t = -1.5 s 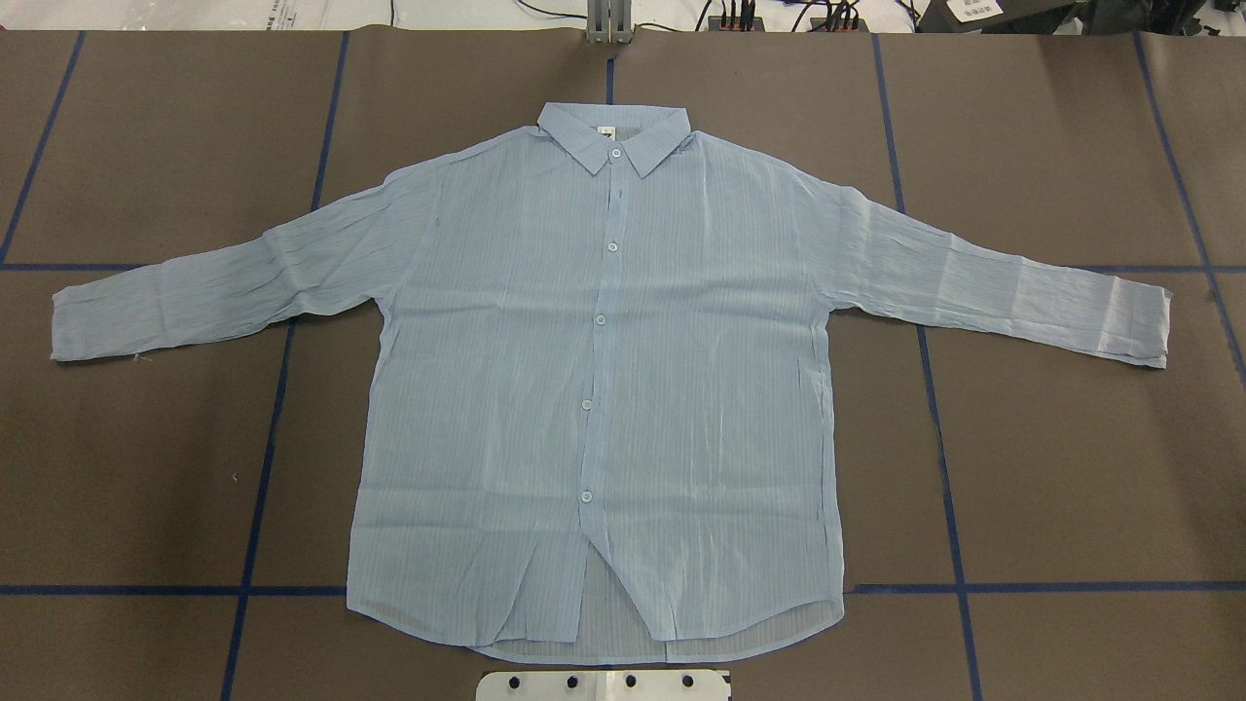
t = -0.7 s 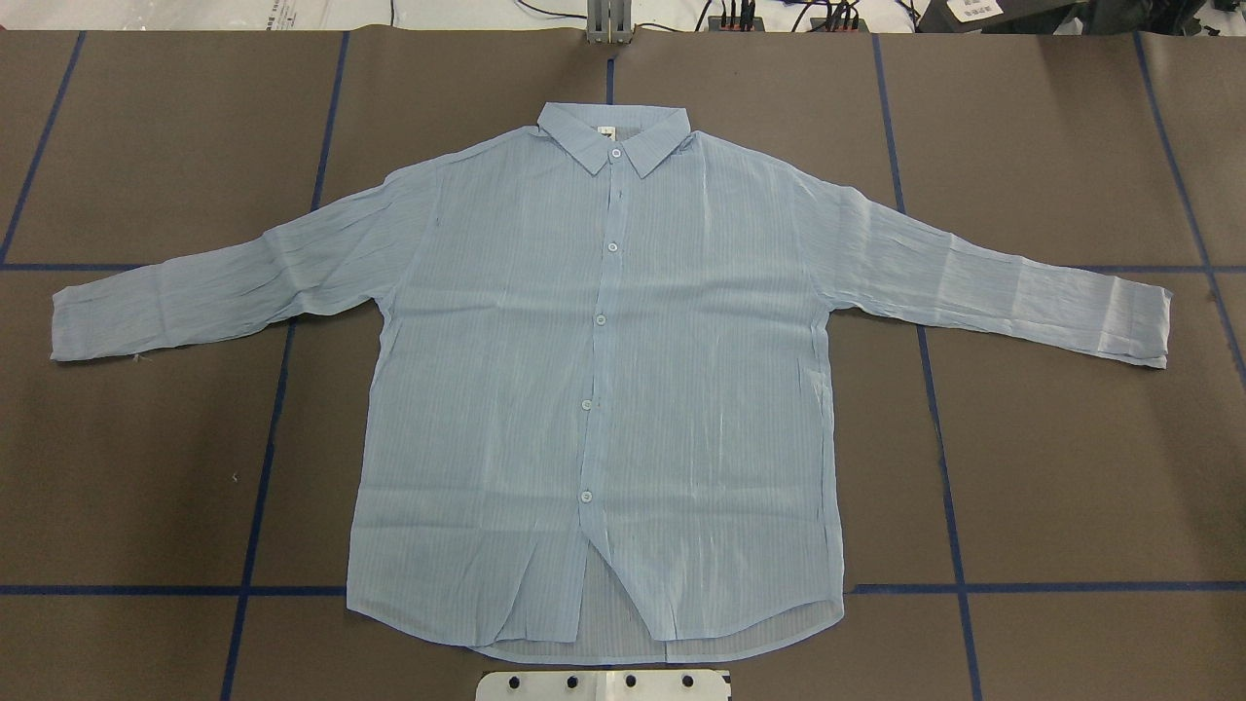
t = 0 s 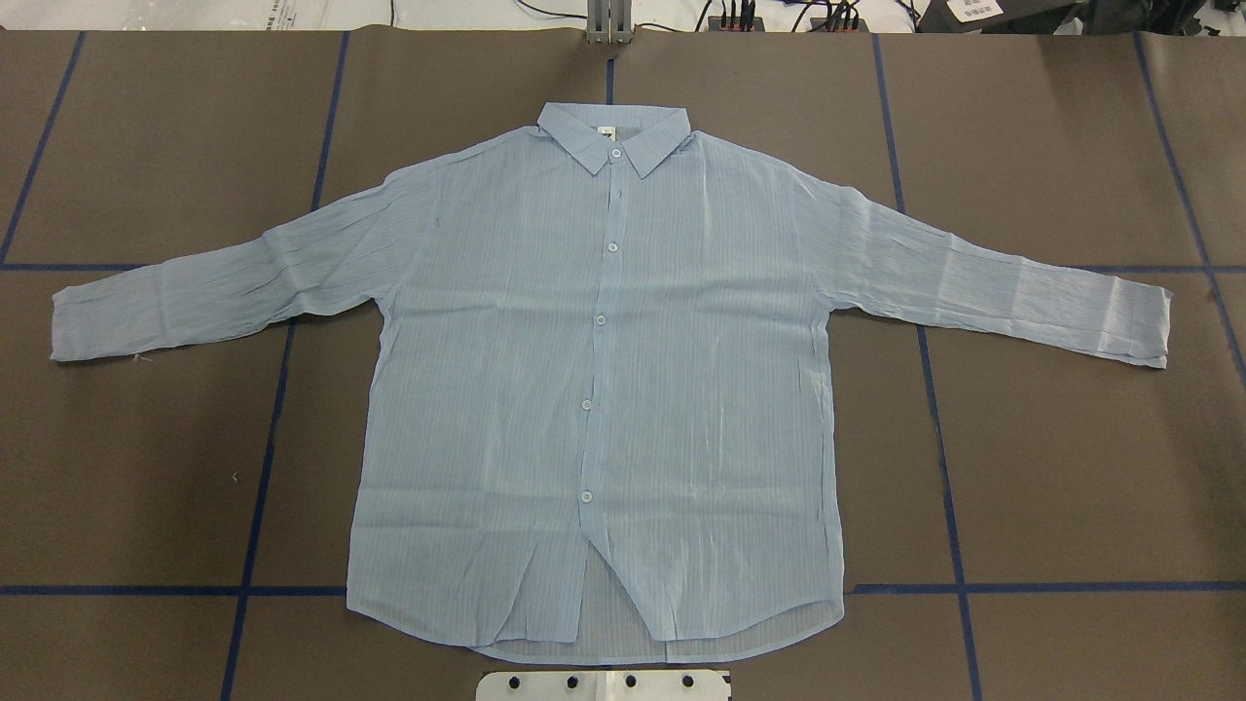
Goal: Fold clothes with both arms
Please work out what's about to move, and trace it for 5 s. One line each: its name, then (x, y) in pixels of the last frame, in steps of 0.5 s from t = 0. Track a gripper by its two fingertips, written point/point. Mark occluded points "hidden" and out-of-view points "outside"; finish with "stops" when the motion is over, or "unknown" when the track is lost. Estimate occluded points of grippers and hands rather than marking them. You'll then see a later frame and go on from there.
robot's right gripper: outside (1205, 301)/outside (1144, 318)/(1206, 309) (1134, 330)/(1194, 323) (1135, 343)/(1187, 338) (1134, 344)/(1177, 340) (1137, 345)/(1169, 342) (1147, 347)/(1161, 346) (1152, 342)/(1153, 341) (1110, 290)/(1111, 290) (958, 195)/(959, 195)

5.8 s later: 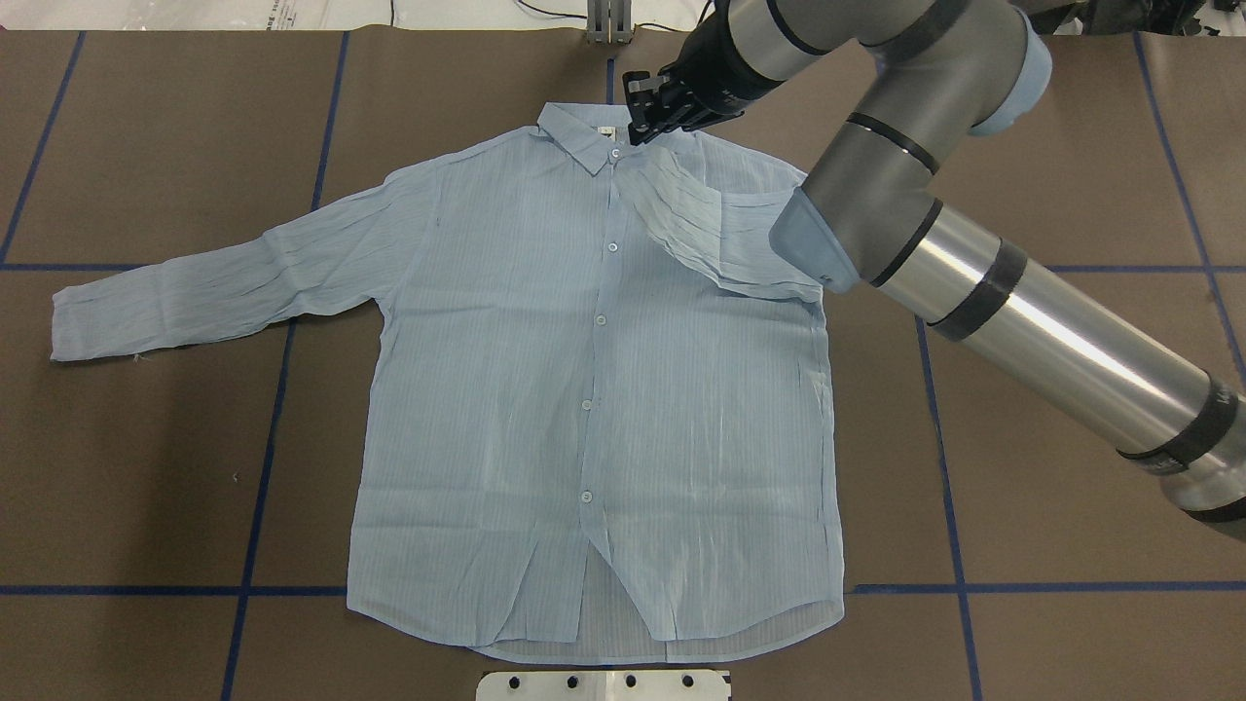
robot's left gripper: outside outside outside outside outside outside outside/(52, 258) (20, 284)/(80, 281) (18, 298)/(69, 296) (26, 304)/(68, 302) (35, 305)/(67, 304)
robot's right gripper: (633, 140)/(634, 141) (567, 169)/(568, 169) (510, 217)/(510, 217) (458, 240)/(500, 234) (457, 240)/(530, 230) (577, 226)/(652, 216) (750, 234)/(822, 215) (825, 236)/(895, 213) stops

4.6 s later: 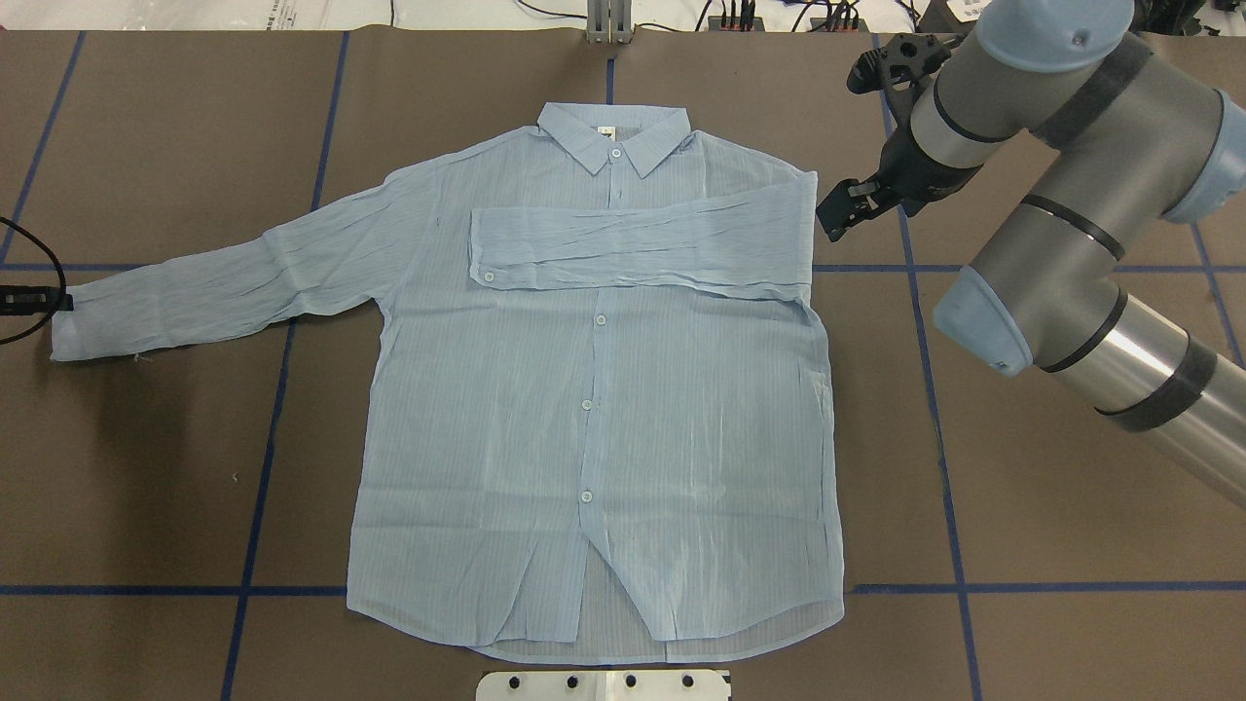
light blue button-up shirt: (565, 380) (565, 380) (565, 380) (565, 380) (565, 380) (566, 380) (569, 380) (581, 381) (592, 383) (602, 386) (603, 387)
robot's left gripper: (29, 304)/(67, 303) (36, 307)/(69, 306) (41, 309)/(72, 308) (50, 310)/(72, 310) (64, 308)/(65, 308) (81, 290)/(82, 290) (154, 230)/(155, 230) (262, 159)/(263, 159) (382, 103)/(383, 103) (461, 60)/(462, 60) (519, 57)/(520, 56)
robot's right gripper: (830, 236)/(900, 214) (831, 237)/(901, 214) (833, 237)/(903, 214) (836, 239)/(906, 217) (836, 240)/(906, 217) (838, 240)/(908, 218) (854, 250)/(924, 227) (882, 264)/(953, 242) (897, 271)/(968, 250) stops

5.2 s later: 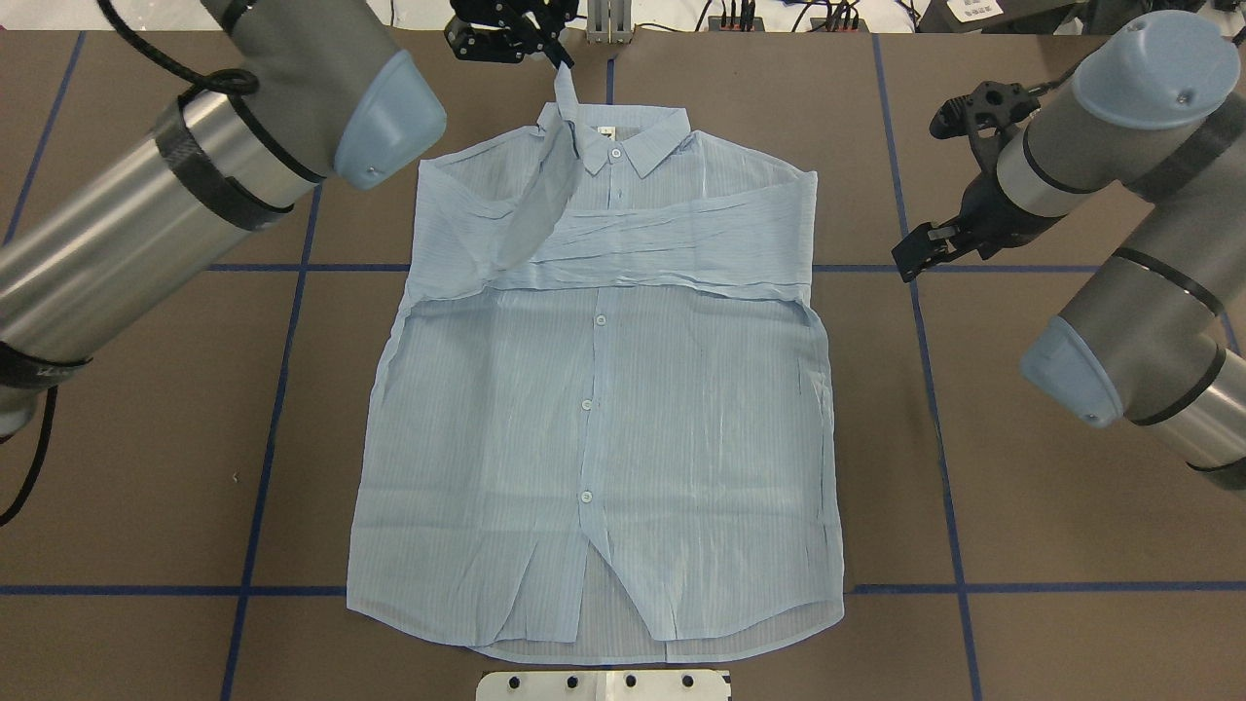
robot's left gripper: (563, 66)/(564, 65) (639, 132)/(640, 131) (697, 215)/(697, 215) (718, 259)/(746, 240) (659, 262)/(723, 227) (510, 287)/(580, 264) (381, 333)/(458, 319) (359, 344)/(436, 331) stops
robot's right gripper: (903, 276)/(974, 255) (902, 276)/(974, 255) (907, 279)/(979, 260) (941, 280)/(1013, 265) (937, 279)/(1009, 268) (869, 339)/(940, 335) (785, 465)/(858, 463) (775, 557)/(851, 554) (802, 573)/(874, 571) (808, 586)/(864, 585) (814, 597)/(860, 595)

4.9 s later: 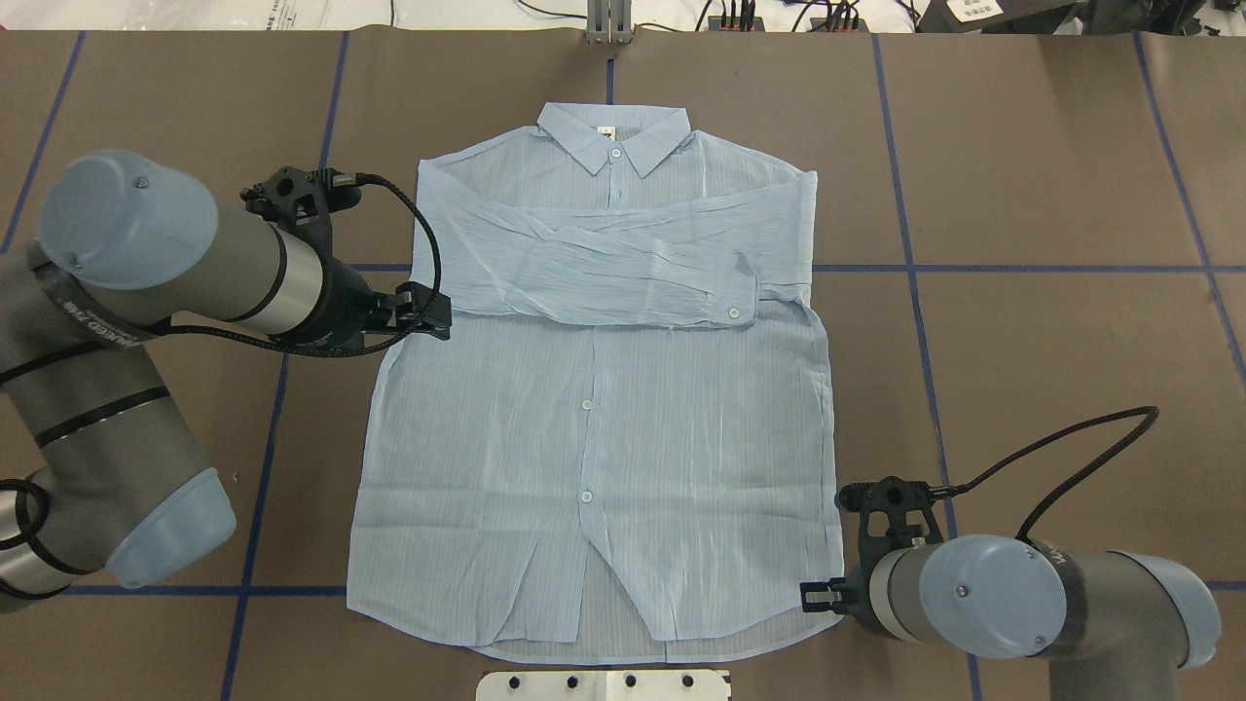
robot's left gripper: (366, 343)/(444, 330) (366, 343)/(443, 330) (365, 343)/(442, 331) (350, 375)/(427, 362) (335, 487)/(408, 475) (331, 565)/(393, 556) (339, 592)/(394, 584) (339, 593)/(389, 586) (352, 592)/(376, 589) (362, 586)/(369, 584) (367, 574)/(368, 574)
robot's right gripper: (813, 596)/(861, 594) (826, 602)/(847, 601) (834, 602)/(835, 602) (819, 586)/(819, 586) (810, 575)/(811, 575) (809, 572)/(810, 572) (810, 569)/(810, 569) (811, 566)/(811, 566) (812, 565)/(812, 565) (812, 564)/(812, 564) (815, 547)/(815, 547)

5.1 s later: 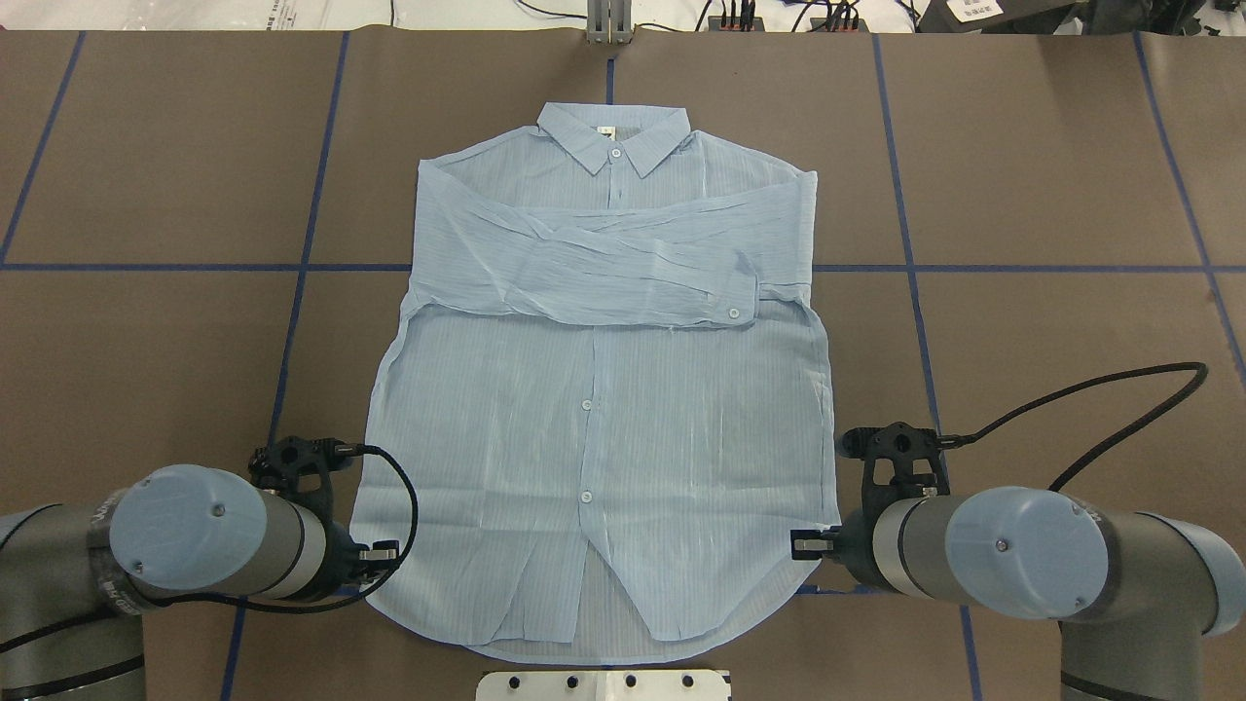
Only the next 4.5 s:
light blue button-up shirt: (604, 388) (605, 370) (606, 352) (607, 332) (603, 306) (600, 280) (603, 268) (606, 257) (609, 245) (606, 238)
robot's left gripper: (367, 572)/(368, 572) (371, 542)/(372, 542) (362, 475)/(362, 475) (353, 440)/(354, 440) (373, 381)/(374, 381) (371, 281)/(371, 281) (378, 182)/(378, 182) (404, 151)/(405, 151) (420, 139)/(421, 139) (411, 133)/(412, 132)
robot's right gripper: (815, 544)/(815, 544) (821, 520)/(821, 520) (827, 482)/(827, 482) (858, 428)/(858, 428) (854, 374)/(854, 374) (811, 294)/(812, 294) (811, 180)/(811, 180) (812, 142)/(812, 142) (817, 136)/(818, 136) (807, 131)/(807, 131)

